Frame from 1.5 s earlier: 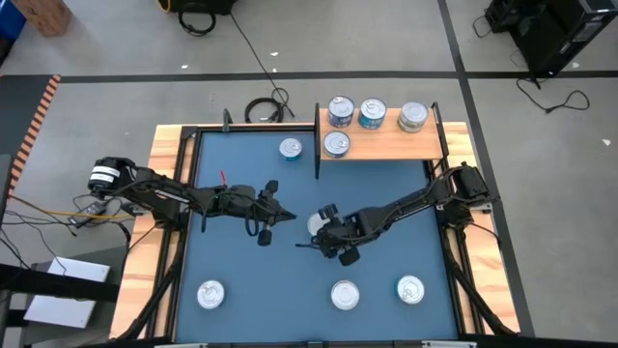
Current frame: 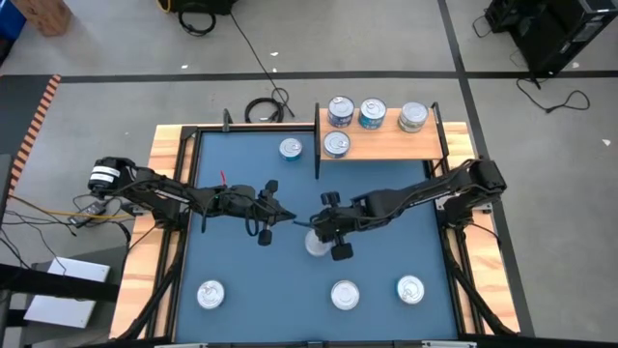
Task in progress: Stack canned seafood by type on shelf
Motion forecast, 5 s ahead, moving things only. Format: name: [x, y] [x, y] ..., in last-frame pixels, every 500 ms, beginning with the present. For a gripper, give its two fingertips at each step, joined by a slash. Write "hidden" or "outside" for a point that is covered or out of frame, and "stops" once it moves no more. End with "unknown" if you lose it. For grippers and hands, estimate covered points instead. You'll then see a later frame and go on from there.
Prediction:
silver can with pale label: [319, 243] [318, 243] [318, 243] [316, 239] [316, 239] [313, 236] [311, 234] [311, 231] [312, 227] hidden hidden
robot's left gripper: [296, 217]/[296, 217] [296, 217]/[296, 217] [296, 218]/[296, 218] [296, 217]/[296, 217] [296, 217]/[296, 217] [296, 221]/[296, 221] [301, 229]/[301, 229] [301, 231]/[301, 231] [300, 229]/[300, 229] [299, 226]/[299, 226] [297, 223]/[297, 223]
robot's right gripper: [319, 230]/[319, 230] [327, 255]/[324, 247] [329, 254]/[326, 249] [327, 249]/[326, 248] [324, 248]/[324, 248] [316, 246]/[316, 246] [313, 238]/[313, 238] [310, 230]/[310, 230] [309, 223]/[309, 222] [309, 221]/[309, 213] [326, 225]/[323, 211]

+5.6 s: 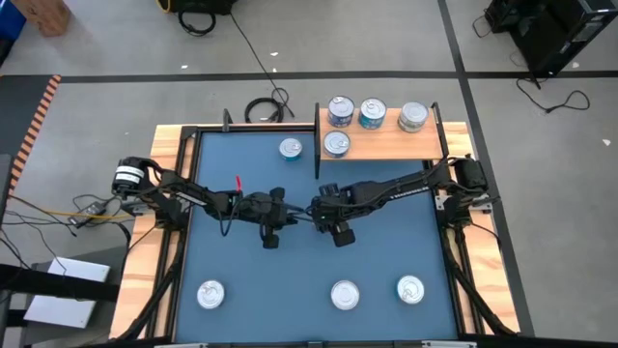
silver can with pale label: hidden hidden [343, 198] [375, 166] [396, 155] [403, 151] [407, 147] [411, 143] [412, 141] hidden hidden
robot's right gripper: [328, 226]/[324, 212] [325, 225]/[323, 217] [344, 202]/[344, 193] [378, 169]/[382, 161] [397, 162]/[400, 154] [413, 152]/[416, 144] [412, 149]/[416, 140] [410, 148]/[417, 134] [404, 149]/[412, 135] [396, 145]/[405, 131] [412, 139]/[413, 138]

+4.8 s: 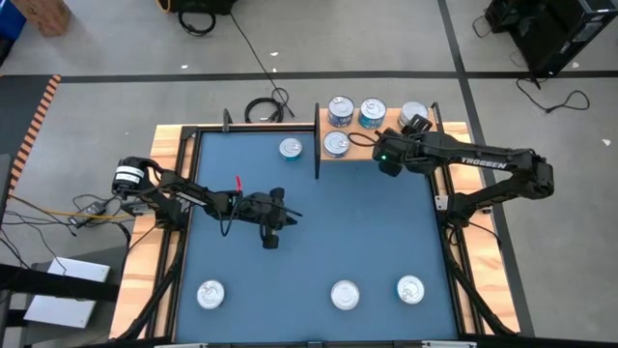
robot's left gripper: [297, 223]/[297, 223] [297, 223]/[297, 223] [297, 223]/[297, 223] [298, 221]/[298, 221] [303, 221]/[303, 221] [304, 214]/[304, 214] [297, 218]/[297, 218] [283, 231]/[283, 231] [274, 252]/[274, 252] [266, 266]/[266, 267] [262, 272]/[262, 272]
robot's right gripper: [394, 143]/[401, 132] [417, 138]/[418, 138] [413, 140]/[414, 140] [412, 135]/[413, 135] [388, 135]/[388, 134] [354, 163]/[354, 163] [347, 186]/[347, 186] [338, 225]/[338, 224] [335, 244]/[335, 243] [340, 255]/[340, 254] [350, 265]/[350, 264]

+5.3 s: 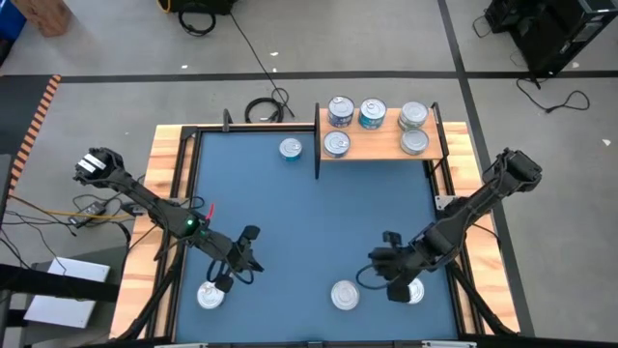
silver can with blue label: [410, 289] [410, 289] [402, 283] [394, 276] [385, 270] [366, 240] [357, 208] [364, 171] [380, 145] [386, 137] [386, 136]
robot's left gripper: [262, 271]/[262, 271] [263, 270]/[263, 270] [263, 270]/[263, 270] [263, 270]/[263, 270] [263, 270]/[263, 270] [263, 270]/[263, 270] [263, 269]/[263, 269] [263, 270]/[263, 270] [263, 270]/[263, 270] [263, 270]/[263, 270] [277, 254]/[277, 254]
robot's right gripper: [377, 276]/[376, 273] [403, 275]/[403, 268] [409, 280]/[408, 273] [405, 273]/[405, 273] [389, 258]/[389, 258] [373, 234]/[373, 234] [368, 205]/[368, 205] [376, 164]/[376, 164] [381, 133]/[381, 133] [380, 135]/[381, 134] [374, 147]/[375, 146]

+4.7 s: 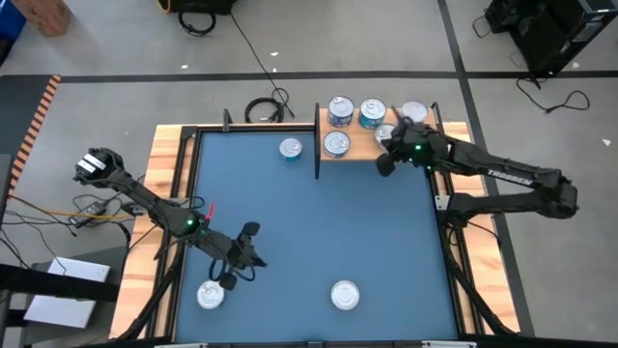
silver can with blue label: [386, 136] [386, 136] [386, 134] [390, 132] [389, 132] [386, 134] [376, 154] [363, 193] [355, 213] stops
robot's left gripper: [266, 266]/[266, 266] [281, 249]/[281, 249] [286, 235]/[286, 235] stops
robot's right gripper: [380, 142]/[381, 141] [373, 146]/[375, 142] [378, 154]/[382, 145] [382, 147]/[385, 139] [384, 144]/[387, 137] [384, 144]/[384, 144] [373, 155]/[373, 155] [363, 203]/[363, 203] [351, 224]/[351, 224] [350, 231]/[350, 230] [353, 232]/[353, 224]

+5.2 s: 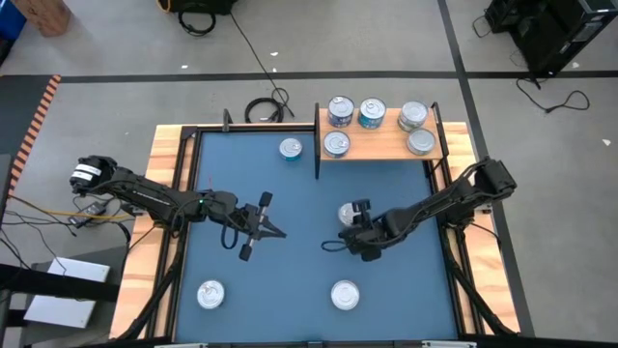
silver can with blue label: [351, 215] [348, 211] [349, 211] [352, 201] [360, 169] [369, 143] [373, 139] stops
robot's right gripper: [354, 232]/[353, 225] [351, 225]/[351, 224] [352, 222]/[352, 222] [356, 212]/[356, 212] [362, 185]/[362, 185] [370, 154]/[370, 154] [371, 146]/[371, 146] [374, 145]/[374, 145] [375, 146]/[375, 146] [374, 148]/[375, 144] [409, 143]/[409, 143]

